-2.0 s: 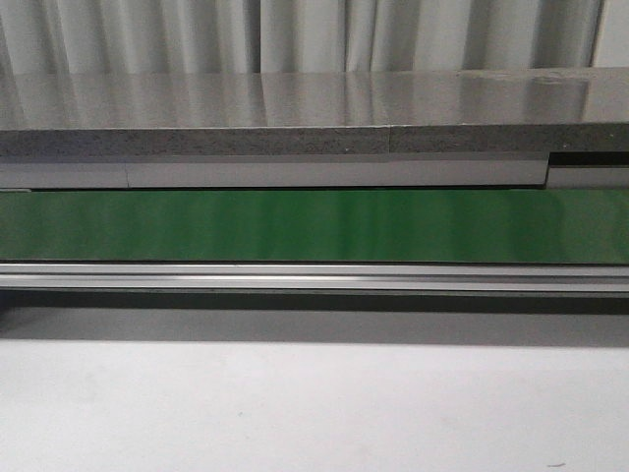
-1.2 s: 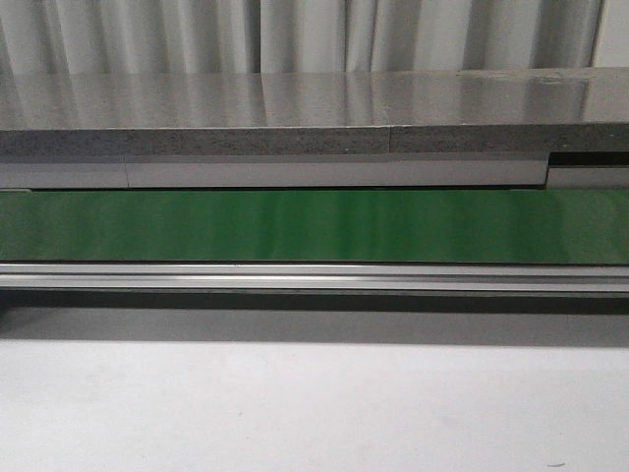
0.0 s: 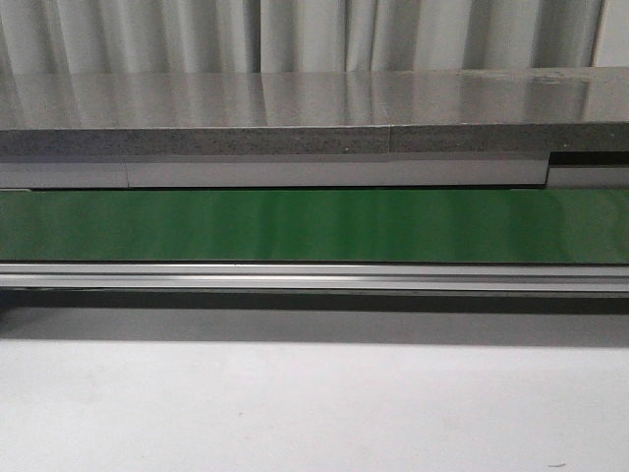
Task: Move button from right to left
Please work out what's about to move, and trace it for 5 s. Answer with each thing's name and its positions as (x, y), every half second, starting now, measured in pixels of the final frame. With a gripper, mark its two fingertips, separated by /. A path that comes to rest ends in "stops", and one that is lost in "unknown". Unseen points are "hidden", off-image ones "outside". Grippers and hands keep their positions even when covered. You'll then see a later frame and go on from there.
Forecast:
yellow and black push button: hidden hidden hidden hidden hidden hidden hidden hidden hidden (625, 201) (607, 208)

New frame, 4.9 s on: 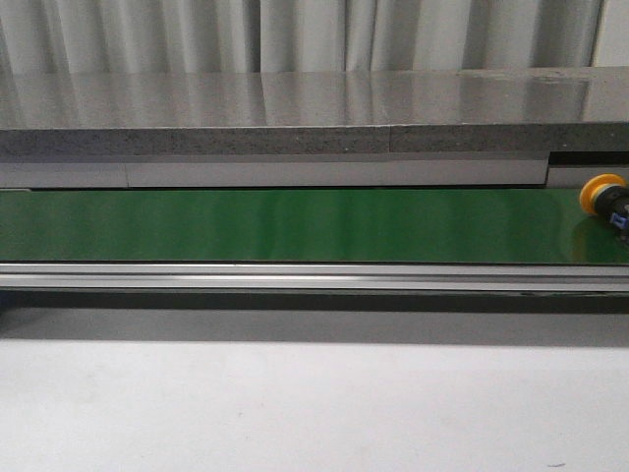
yellow and black push button: (613, 206) (582, 213) (532, 213) (482, 213) (432, 213) (384, 213) (338, 214) (292, 214) (241, 214) (192, 214) (152, 215)
gripper: outside outside outside outside outside outside outside (0, 97)/(55, 85) (67, 153)/(176, 134) (81, 189)/(190, 178) (83, 198)/(179, 192)

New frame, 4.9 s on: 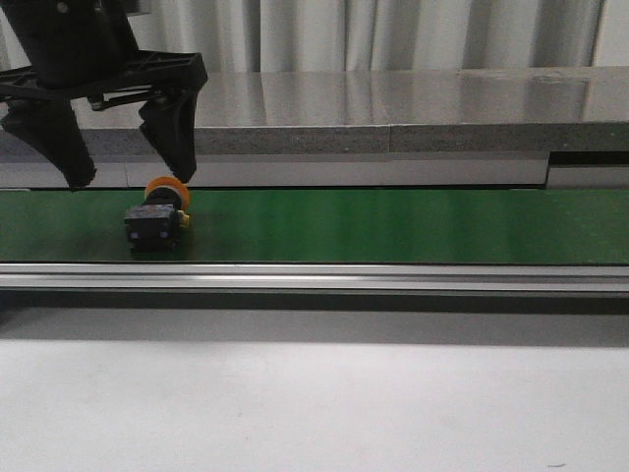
yellow and black push button: (158, 214) (128, 215) (69, 158) hidden hidden hidden hidden hidden hidden hidden hidden
gripper: (78, 189)/(186, 182) (102, 235)/(150, 233) (40, 176)/(91, 174) outside outside outside outside outside outside outside outside

